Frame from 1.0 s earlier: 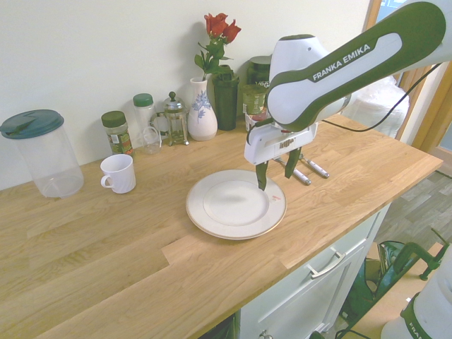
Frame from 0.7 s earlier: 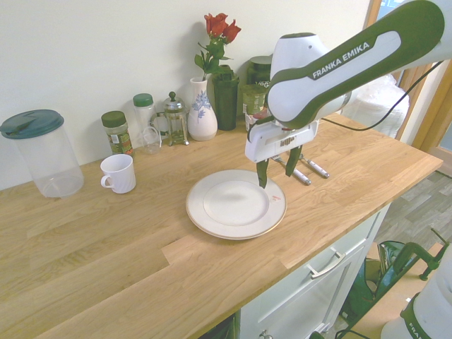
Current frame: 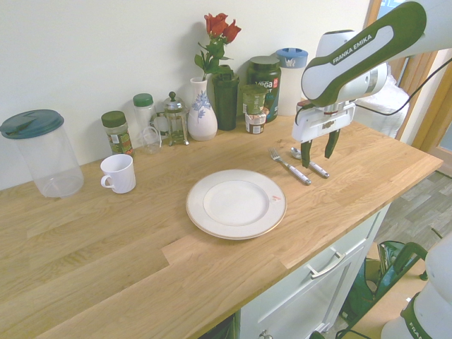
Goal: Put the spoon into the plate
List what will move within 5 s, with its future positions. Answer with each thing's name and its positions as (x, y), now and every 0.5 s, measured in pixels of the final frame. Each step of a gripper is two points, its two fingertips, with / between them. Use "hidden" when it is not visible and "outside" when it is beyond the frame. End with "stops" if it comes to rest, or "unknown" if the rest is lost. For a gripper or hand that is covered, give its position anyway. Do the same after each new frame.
metal spoon with white handle: (310, 162) (310, 162) (310, 162) (310, 162) (309, 161) (292, 139) (266, 152) (243, 192) (239, 204) stops
gripper: (328, 156)/(308, 164) (329, 161)/(310, 169) (325, 162)/(311, 168) (319, 163)/(312, 166) (315, 164)/(314, 164) (298, 135)/(297, 135) (266, 158)/(265, 159) (249, 194)/(248, 194) (245, 206)/(244, 207) (244, 206)/(243, 207) (245, 201)/(240, 204)

